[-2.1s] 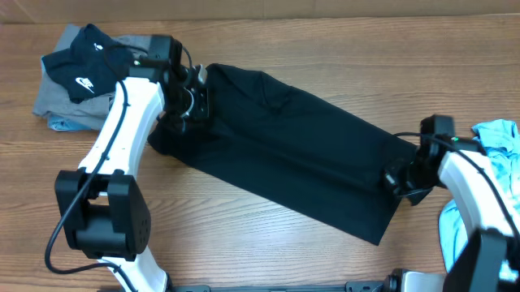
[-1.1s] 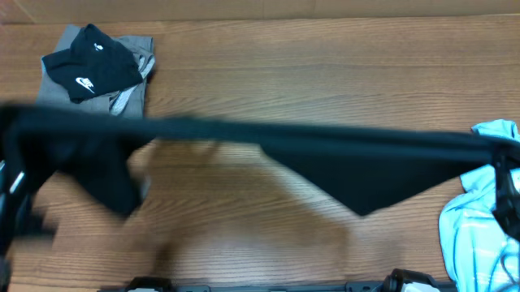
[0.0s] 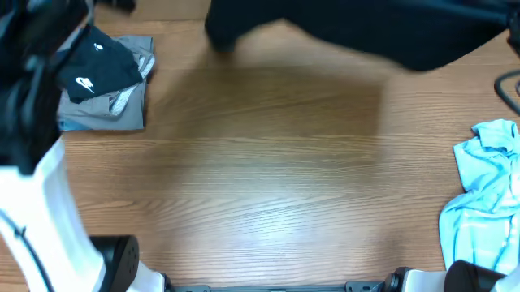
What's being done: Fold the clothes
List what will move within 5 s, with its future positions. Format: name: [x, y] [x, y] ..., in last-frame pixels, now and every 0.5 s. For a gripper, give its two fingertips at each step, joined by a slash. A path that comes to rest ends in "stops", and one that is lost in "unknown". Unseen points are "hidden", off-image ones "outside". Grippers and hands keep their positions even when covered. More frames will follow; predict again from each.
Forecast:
black t-shirt: [333, 12] [264, 73] [288, 105] [292, 122] [291, 144] [288, 144] [288, 144] [300, 147] [313, 150] [318, 151] [309, 146]
robot's left gripper: outside [157, 47]/[157, 47] [170, 95]/[170, 95] [168, 166]/[169, 166] [167, 190]/[176, 190] [169, 166]/[186, 164] [167, 132]/[195, 130] [170, 122]/[199, 121] [232, 107]/[253, 112] [245, 97]/[260, 100] [229, 86]/[230, 86]
robot's right gripper: [515, 22]/[515, 22] [440, 96]/[440, 96] [410, 147]/[410, 147] [398, 181]/[401, 184] [395, 196]/[407, 206] [383, 154]/[399, 167] [376, 168]/[377, 168] [428, 173]/[434, 179] [421, 169]/[431, 178] [411, 164]/[421, 172] [411, 162]/[421, 171]

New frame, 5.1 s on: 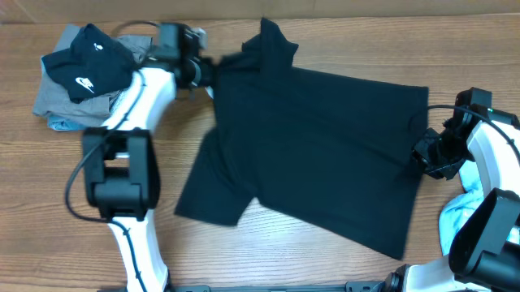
black t-shirt: [307, 144] [297, 140] [297, 140] [290, 140] [281, 142] [272, 143] [292, 146] [294, 146] stops
robot's left gripper: [209, 72]/[211, 72] [181, 106]/[198, 103] [195, 131]/[202, 130] [164, 137]/[164, 137] [137, 137]/[155, 130] [140, 135]/[158, 128] [153, 133]/[172, 128] [175, 170]/[183, 169] [173, 193]/[188, 189] [186, 198]/[186, 198] [183, 183]/[183, 183]
robot's right gripper: [411, 161]/[421, 170] [406, 156]/[423, 171] [406, 156]/[423, 171] [408, 150]/[423, 163] [389, 164]/[405, 179] [387, 186]/[387, 186] [414, 164]/[427, 176] [412, 161]/[426, 174] [404, 168]/[423, 187] [387, 193]/[405, 215] [377, 233]/[385, 248]

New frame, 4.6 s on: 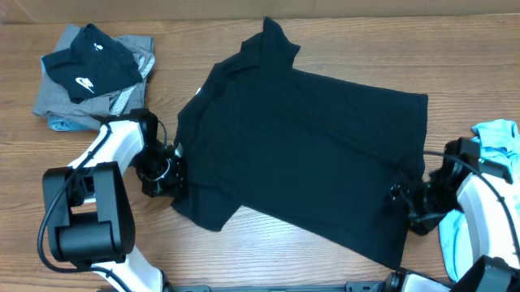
black t-shirt: [296, 146] [296, 145] [296, 145] [296, 145] [297, 145] [297, 138] [304, 130] [305, 127] [306, 125] [307, 126] [301, 129]
robot's left gripper: [185, 194]/[185, 194] [183, 182]/[183, 182] [183, 180]/[183, 180] [183, 179]/[183, 179] [183, 180]/[183, 180] [171, 172]/[171, 172] [200, 139]/[200, 139] [193, 116]/[197, 116] [180, 136]/[201, 133] [182, 146]/[198, 146] [169, 181]/[169, 181]
robot's right gripper: [383, 203]/[400, 226] [377, 239]/[383, 250] [375, 250]/[380, 258] [370, 249]/[377, 263] [375, 256]/[375, 256] [385, 238]/[385, 238] [390, 202]/[390, 202] [392, 184]/[393, 186] [385, 181]/[395, 200] [380, 188]/[392, 205] [378, 188]/[390, 203]

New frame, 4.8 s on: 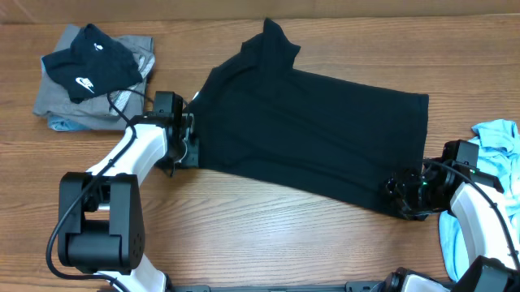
black t-shirt: [307, 127] [291, 133] [275, 140] [272, 140] [272, 140] [272, 140] [274, 138] [278, 137] stops
robot's left gripper: [187, 162]/[187, 162] [143, 189]/[152, 186] [144, 188]/[160, 184] [145, 160]/[163, 154] [146, 160]/[165, 154] [146, 159]/[165, 154] [146, 159]/[165, 154] [147, 158]/[168, 152] [192, 176]/[212, 175] [198, 187]/[216, 187] [207, 188]/[212, 188]
robot's right gripper: [380, 186]/[392, 202] [376, 200]/[390, 216] [370, 207]/[373, 211] [373, 200]/[383, 214] [375, 206]/[380, 214] [377, 208]/[377, 208] [390, 184]/[390, 184] [396, 181]/[400, 189] stops

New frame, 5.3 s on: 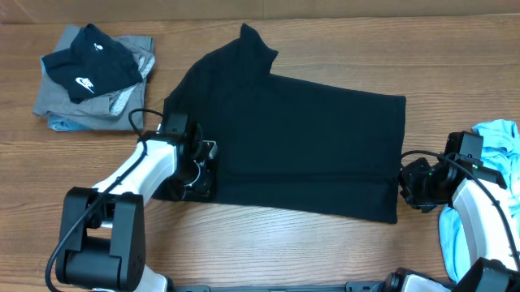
robot's left gripper: [204, 190]/[213, 191] [206, 181]/[206, 181] [206, 138]/[206, 138] [199, 135]/[210, 136] [189, 139]/[206, 141] [187, 145]/[206, 148] [192, 157]/[204, 158] [200, 173]/[200, 173] [210, 156]/[215, 156] [214, 161]/[228, 166] [214, 167]/[214, 167]
robot's right gripper: [394, 179]/[401, 192] [394, 179]/[401, 192] [394, 179]/[402, 192] [393, 170]/[403, 183] [381, 172]/[387, 180] [389, 175]/[389, 175] stops

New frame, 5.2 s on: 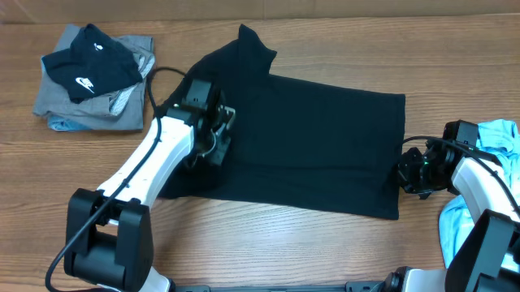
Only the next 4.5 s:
black t-shirt: [279, 134] [279, 132] [278, 133] [277, 133] [277, 133] [278, 136] [280, 149] [278, 153] stops
robot's left gripper: [215, 153]/[215, 153] [217, 131]/[220, 132] [203, 116]/[220, 121] [183, 130]/[198, 132] [163, 187]/[181, 183] [169, 179]/[170, 179] [163, 206]/[163, 205] [148, 181]/[176, 174] [188, 62]/[224, 69] [218, 62]/[242, 70]
robot's right gripper: [390, 175]/[390, 175] [392, 172]/[392, 172] [401, 141]/[410, 151] [405, 145]/[419, 161] [382, 190]/[397, 209] [383, 205]/[384, 207] [387, 233]/[387, 233] [396, 196]/[405, 208] [410, 131]/[425, 148] [408, 134]/[424, 151]

